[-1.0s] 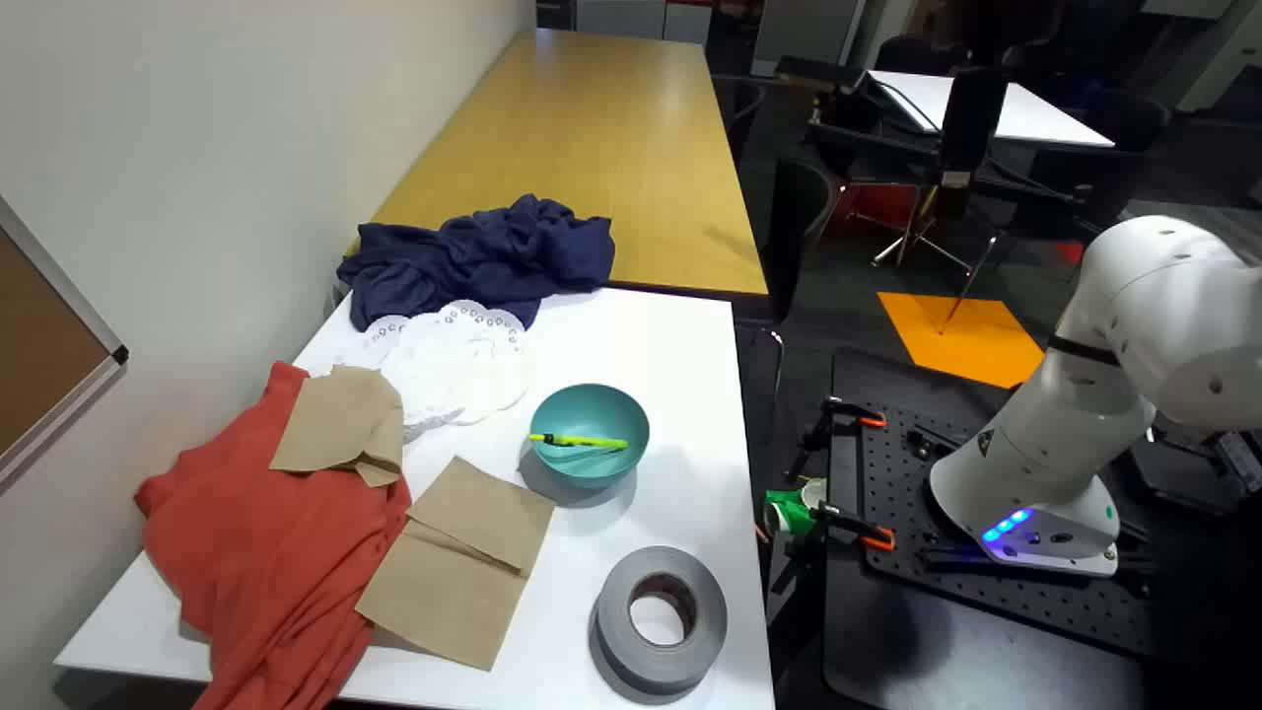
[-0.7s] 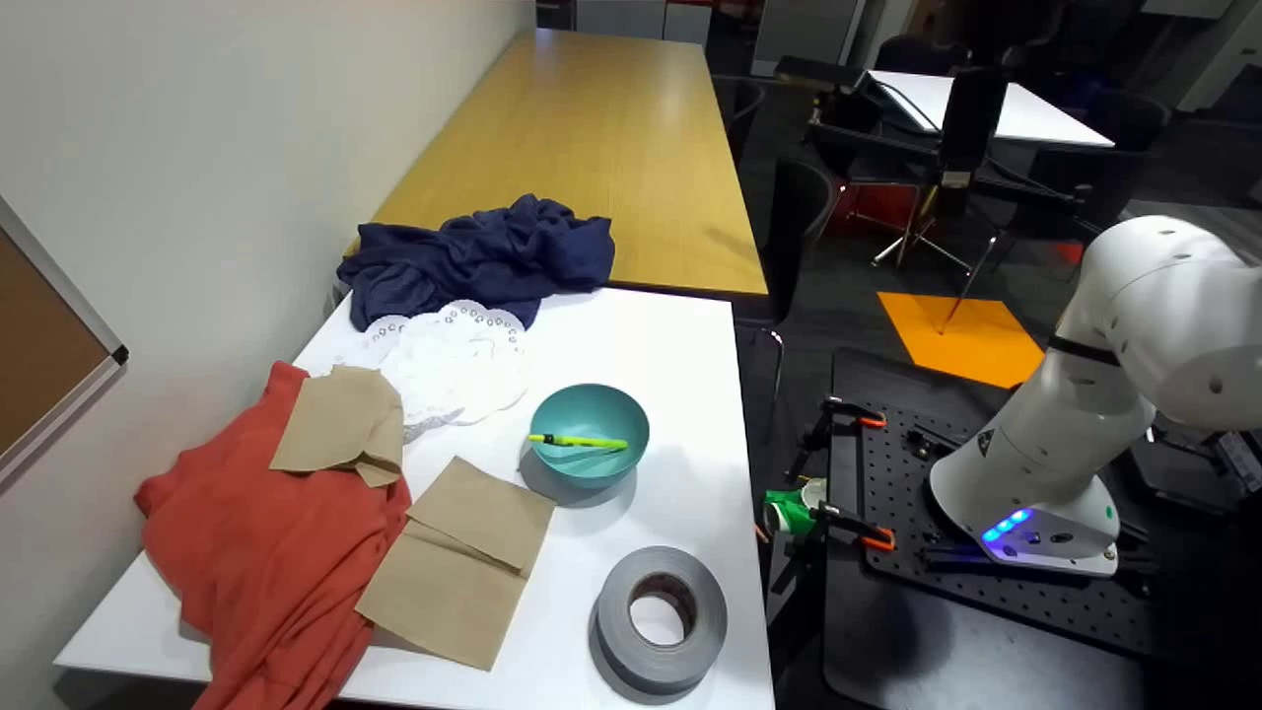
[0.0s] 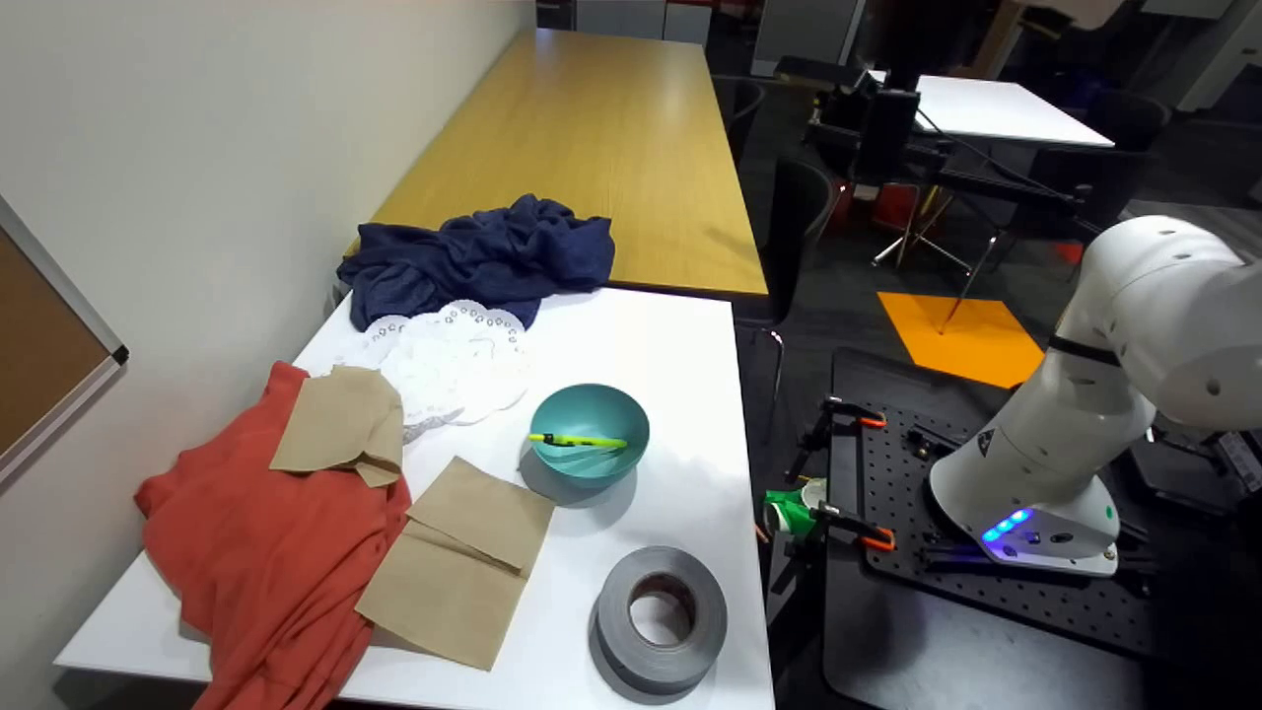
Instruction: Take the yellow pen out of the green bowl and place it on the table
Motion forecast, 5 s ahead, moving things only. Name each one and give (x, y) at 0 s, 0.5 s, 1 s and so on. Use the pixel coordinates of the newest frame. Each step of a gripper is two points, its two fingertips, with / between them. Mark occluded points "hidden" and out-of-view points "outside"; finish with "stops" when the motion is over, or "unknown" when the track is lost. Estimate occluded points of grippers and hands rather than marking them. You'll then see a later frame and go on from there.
gripper: (864, 192)/(856, 222) (742, 230)/(732, 271) (696, 262)/(690, 308) (680, 255)/(672, 300) (617, 297)/(614, 344) (606, 359)/(609, 405) (590, 383)/(593, 429) (584, 396)/(589, 442) (578, 406)/(583, 452) (574, 429)/(576, 450) (571, 435)/(571, 443)

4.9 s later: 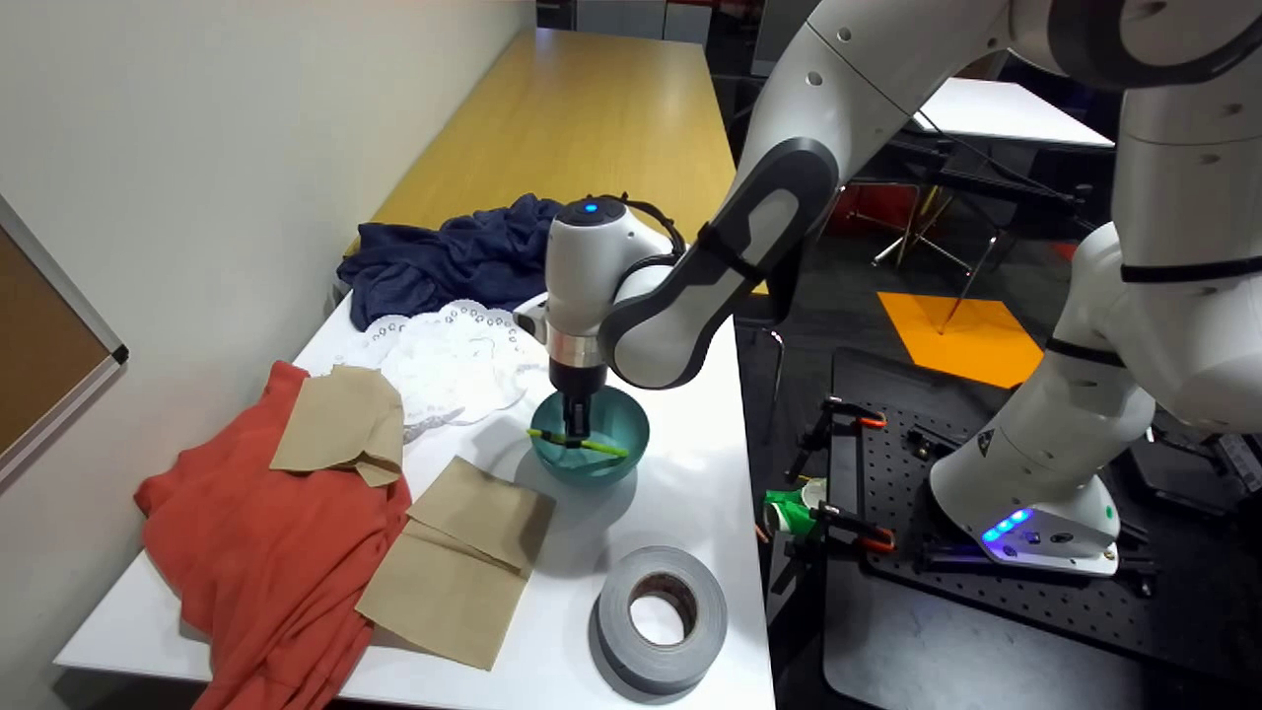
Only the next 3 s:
yellow pen: (578, 442) (559, 405) (584, 366) (611, 328) (637, 348) (653, 370) (649, 383)
gripper: (572, 436)/(573, 444) (554, 401)/(553, 408) (569, 312)/(565, 318) (608, 316)/(603, 321) (644, 347)/(639, 351) (658, 354)/(650, 357) (667, 342)/(635, 355)

